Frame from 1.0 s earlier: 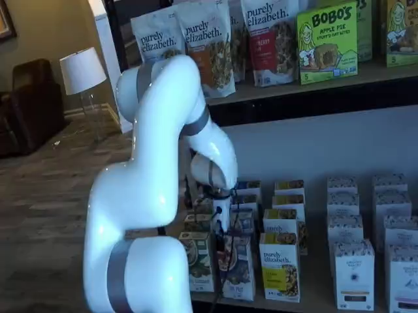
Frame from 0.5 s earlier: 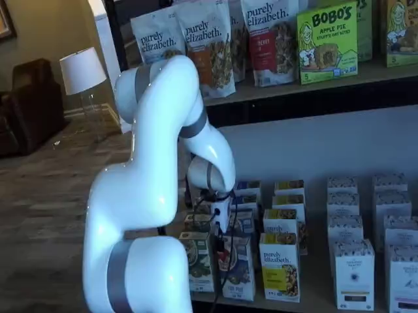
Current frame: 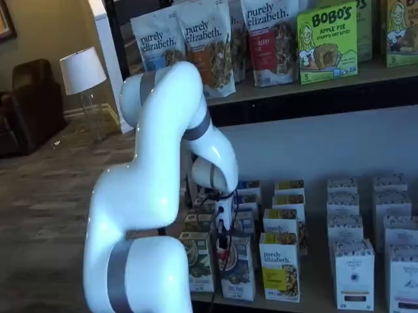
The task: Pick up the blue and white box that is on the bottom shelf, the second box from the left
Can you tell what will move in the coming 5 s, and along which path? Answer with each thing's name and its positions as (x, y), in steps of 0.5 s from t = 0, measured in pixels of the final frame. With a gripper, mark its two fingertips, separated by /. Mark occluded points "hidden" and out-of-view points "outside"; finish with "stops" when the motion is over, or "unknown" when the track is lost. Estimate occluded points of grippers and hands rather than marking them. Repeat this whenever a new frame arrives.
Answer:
gripper: (224, 245)/(229, 225) (228, 245)/(233, 225) (231, 246)/(236, 227) (234, 248)/(238, 229) (234, 251)/(238, 233) (234, 257)/(238, 239) (233, 258)/(237, 241) (233, 257)/(236, 243) (233, 258)/(236, 244) (233, 258)/(235, 247) (230, 261)/(232, 250)

